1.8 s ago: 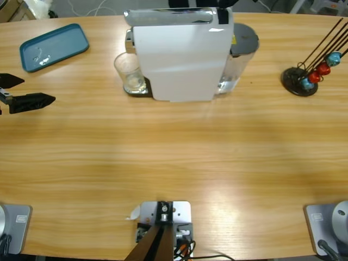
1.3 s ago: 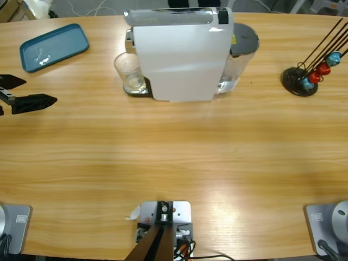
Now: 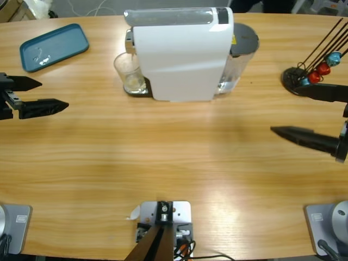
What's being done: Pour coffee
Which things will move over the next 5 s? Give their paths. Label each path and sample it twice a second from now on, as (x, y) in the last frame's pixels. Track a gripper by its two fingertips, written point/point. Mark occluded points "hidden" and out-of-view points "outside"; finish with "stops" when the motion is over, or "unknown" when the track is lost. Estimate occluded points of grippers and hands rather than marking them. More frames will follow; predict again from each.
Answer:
robot's left gripper: (26, 83)/(52, 106) (29, 85)/(54, 107) (30, 85)/(55, 107) (32, 80)/(58, 102) (32, 79)/(58, 102) (33, 79)/(58, 102) (29, 75)/(55, 100) stops
robot's right gripper: (294, 124)/(310, 97) (283, 132)/(307, 95) (273, 133)/(297, 99) stops

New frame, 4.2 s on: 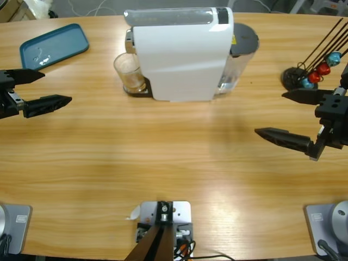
clear glass cup: (130, 73) (130, 73) (130, 73) (130, 73) (130, 73) (130, 72) (130, 72) (126, 71) (97, 58) (47, 35) (38, 39)
robot's left gripper: (29, 75)/(55, 101) (29, 75)/(55, 101) (30, 75)/(54, 100) (75, 62)/(95, 81) (99, 67)/(114, 85) (113, 59)/(126, 75) (122, 62)/(129, 72) (123, 62)/(130, 71) (89, 51)/(99, 60) (29, 27)/(42, 30) (22, 33)/(35, 34)
robot's right gripper: (272, 132)/(297, 98) (272, 132)/(297, 98) (272, 132)/(297, 97) (272, 132)/(297, 98) (271, 133)/(295, 98) (269, 134)/(293, 100) (266, 135)/(290, 102) stops

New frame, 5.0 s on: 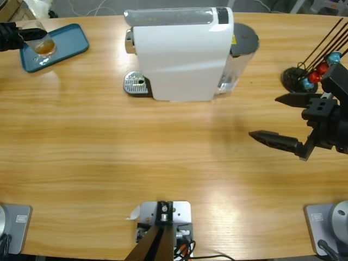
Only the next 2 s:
clear glass cup: (38, 39) (37, 47) stops
robot's left gripper: (22, 33)/(35, 34) (18, 42)/(36, 41) (19, 41)/(40, 39) outside/(13, 17) (27, 56)/(50, 74)

